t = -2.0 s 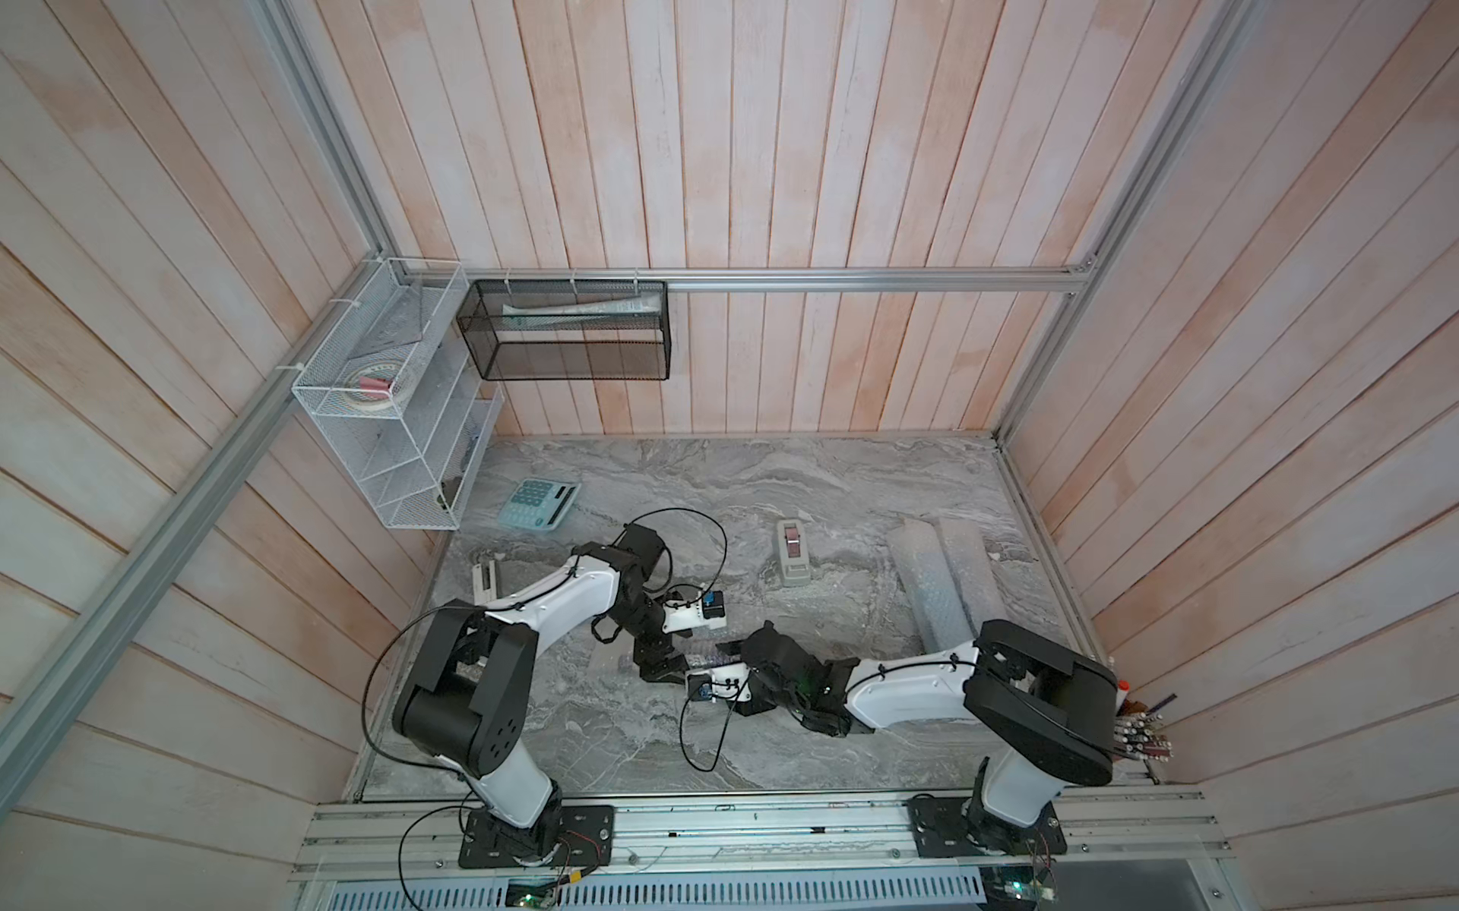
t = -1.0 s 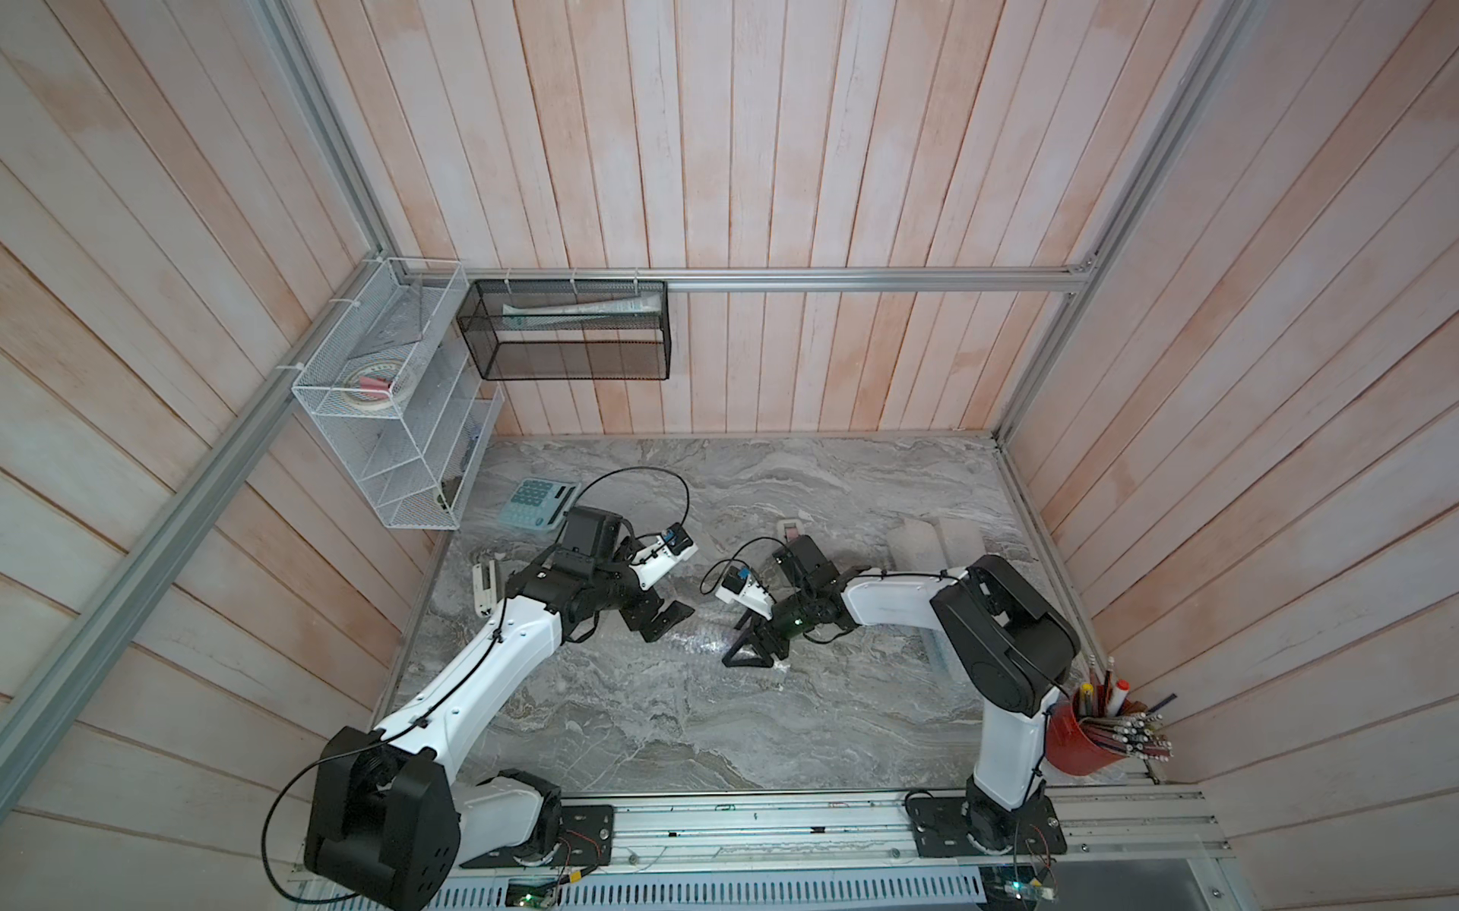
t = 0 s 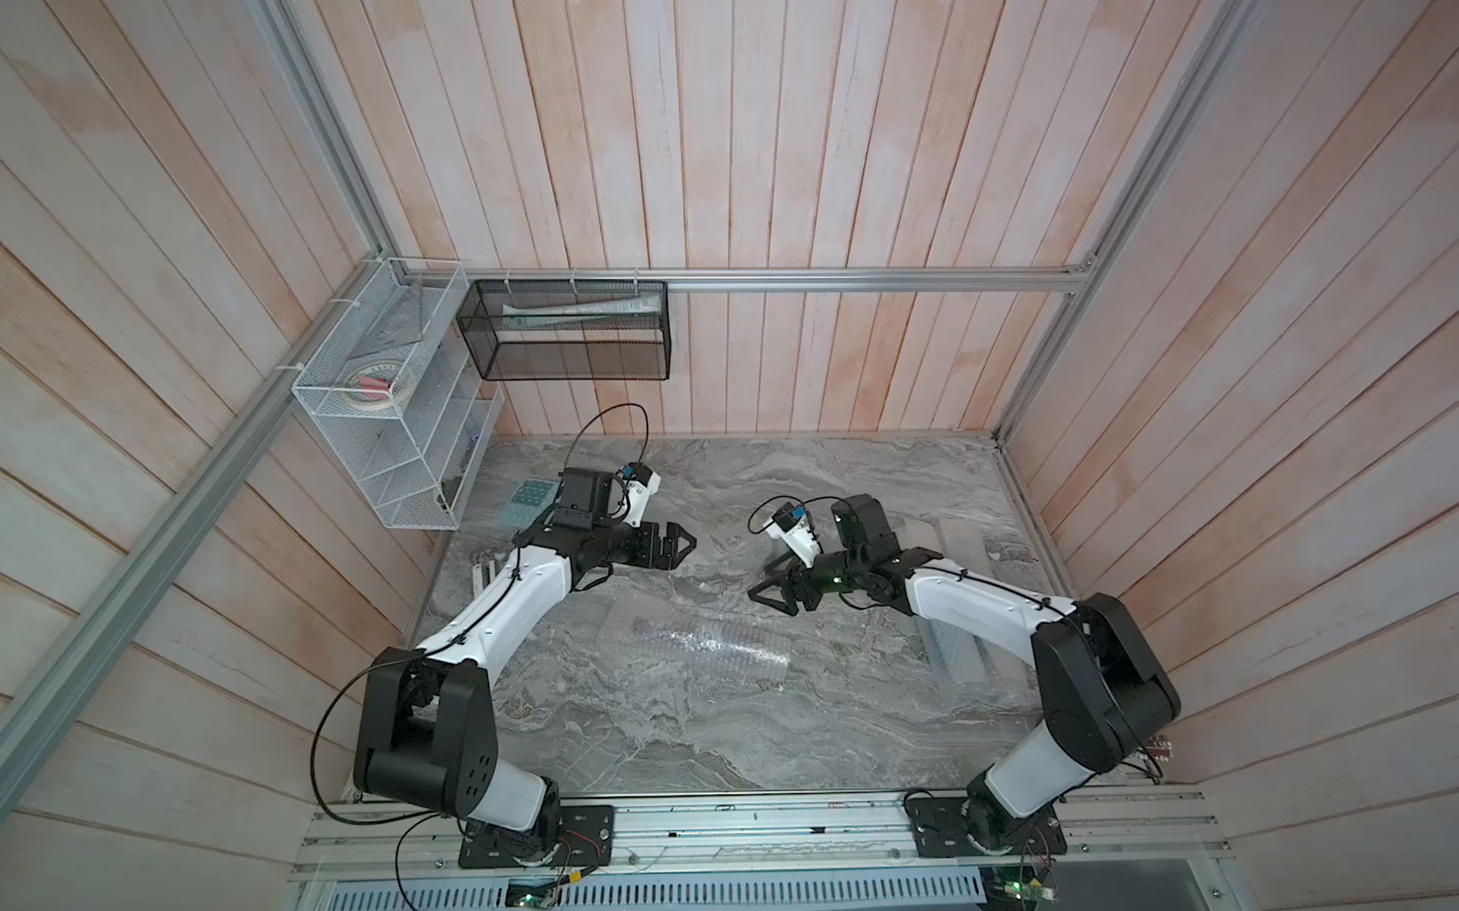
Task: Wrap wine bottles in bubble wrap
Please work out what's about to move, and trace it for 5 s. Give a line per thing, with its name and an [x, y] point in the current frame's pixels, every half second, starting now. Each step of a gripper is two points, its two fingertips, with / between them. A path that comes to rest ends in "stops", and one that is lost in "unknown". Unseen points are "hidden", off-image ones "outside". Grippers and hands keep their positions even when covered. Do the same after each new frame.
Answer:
robot's left gripper: [651, 537]/[694, 543] [723, 567]/[752, 555] [778, 557]/[797, 545] [789, 554]/[805, 544] [796, 558]/[808, 551] [797, 556]/[797, 556] [806, 546]/[807, 546] [801, 587]/[801, 587] [801, 598]/[801, 598] [800, 594]/[800, 594] [703, 568]/[703, 568]
robot's right gripper: [749, 595]/[765, 572] [815, 540]/[835, 539] [811, 554]/[826, 556] [807, 553]/[820, 555] [806, 558]/[818, 560] [804, 558]/[814, 560] [803, 558]/[812, 561] [803, 558]/[812, 561] [803, 559]/[812, 561] [808, 554]/[825, 556] [747, 588]/[765, 577]

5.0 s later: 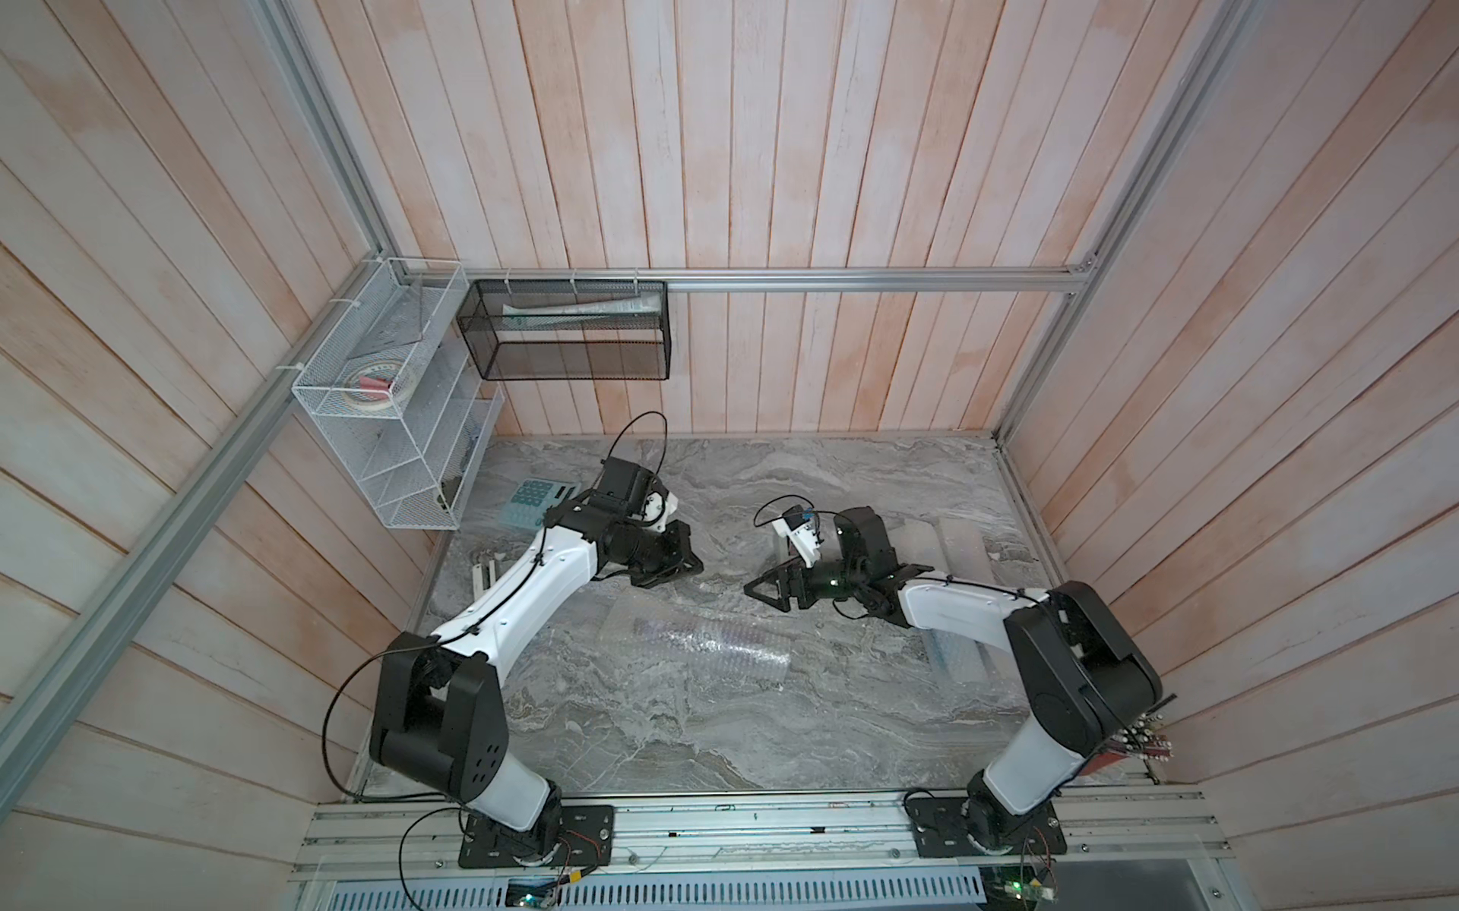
bubble-wrapped wine bottle: [707, 647] [707, 647] [706, 648] [704, 652] [702, 654] [701, 654] [700, 654] [700, 654] [698, 661] [695, 673] [695, 675]
robot's left gripper: [703, 568]/[704, 568] [651, 593]/[651, 593] [648, 596]/[648, 596] [647, 605]/[648, 605] [647, 606]/[648, 606] [663, 627]/[664, 627] [679, 643]/[680, 643] [685, 657]/[685, 657] stops
robot's right gripper: [747, 587]/[765, 577] [711, 607]/[731, 596] [701, 636]/[712, 623] [699, 651]/[707, 636] [693, 651]/[698, 636] [692, 665]/[696, 646] [689, 673]/[693, 652] [689, 673]/[692, 652] [697, 668]/[704, 635] [685, 639]/[696, 617] [682, 646]/[691, 630]

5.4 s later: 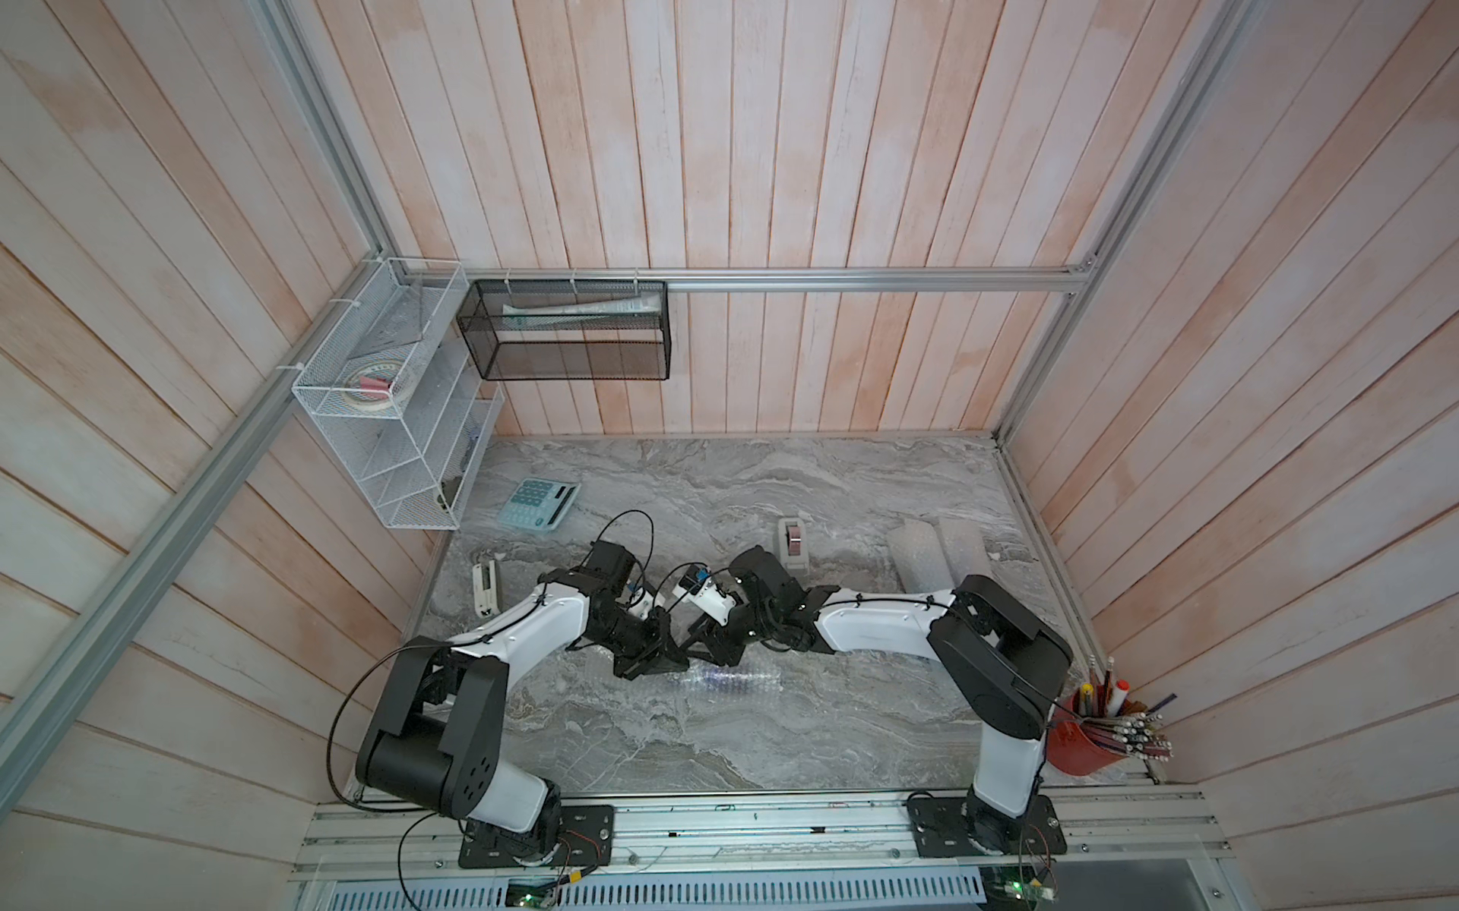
bubble-wrapped wine bottle: [695, 676] [695, 676] [695, 676] [695, 676] [692, 676] [689, 676] [710, 669] [743, 657] [776, 646] [848, 628] [899, 615]
robot's left gripper: [685, 668]/[687, 667] [670, 686]/[678, 681] [666, 653]/[670, 651] [692, 673]/[692, 673] [687, 683]/[688, 682] [678, 684]/[678, 684] [656, 674]/[660, 672] [601, 645]/[631, 629] [589, 617]/[626, 597] [589, 592]/[630, 575] [560, 563]/[611, 555]
robot's right gripper: [682, 651]/[691, 634] [680, 653]/[689, 636] [681, 652]/[690, 634] [682, 652]/[690, 635] [684, 652]/[693, 635] [688, 654]/[701, 626] [675, 660]/[694, 624] [668, 669]/[687, 638] [718, 660]/[734, 640] [859, 615]/[887, 611] [876, 593]/[916, 590]

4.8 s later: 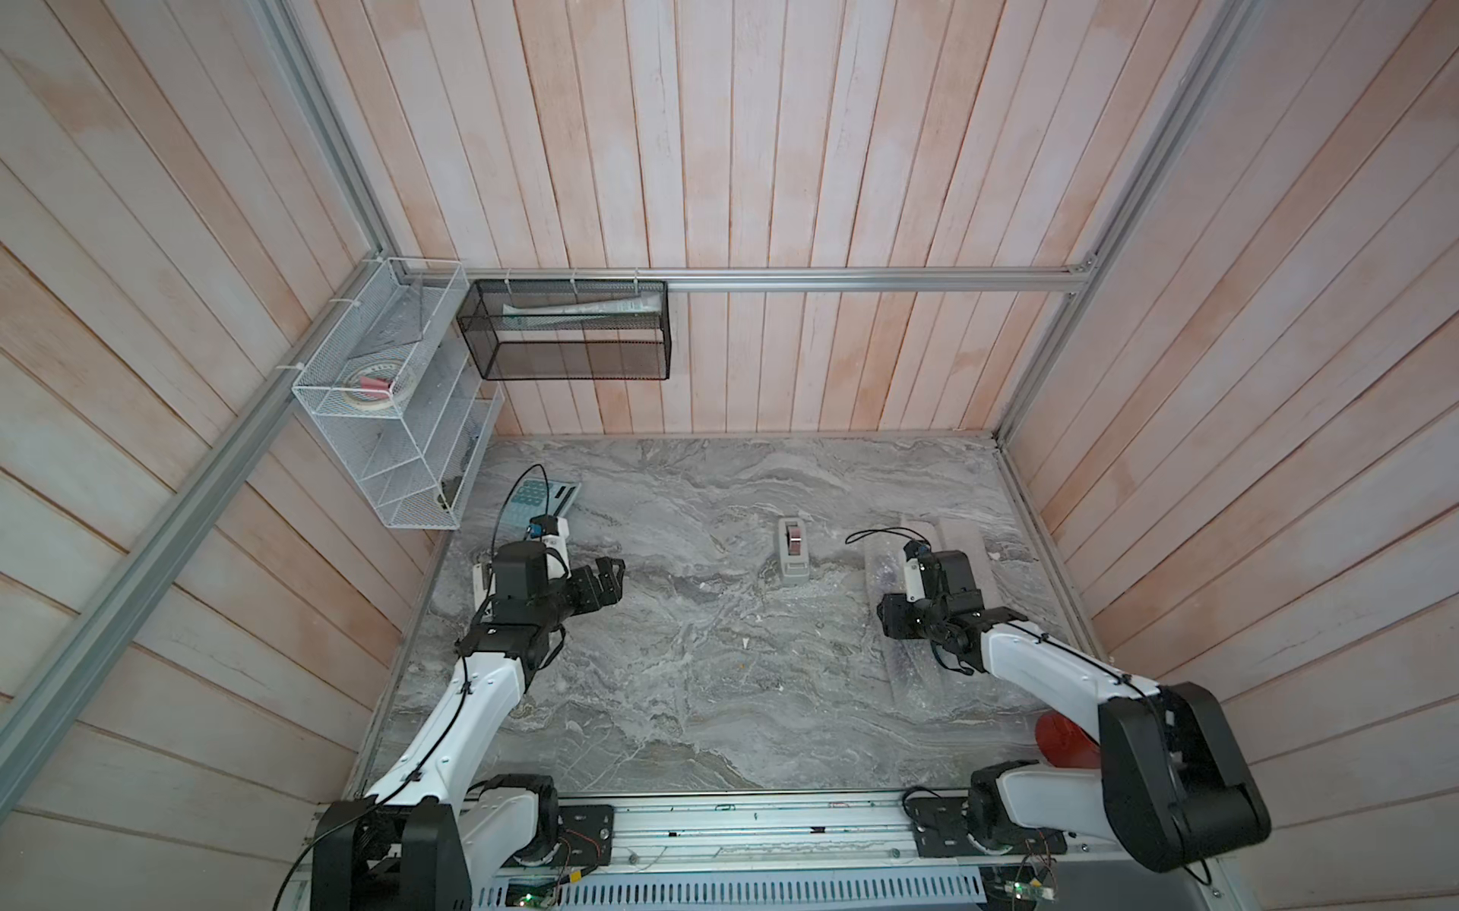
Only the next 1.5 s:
robot's left gripper: [573, 576]/[621, 565] [539, 555]/[593, 547] [528, 554]/[583, 548] [529, 540]/[584, 536]
robot's right gripper: [882, 609]/[910, 609] [894, 549]/[948, 548] [936, 556]/[993, 566] [940, 562]/[997, 572]

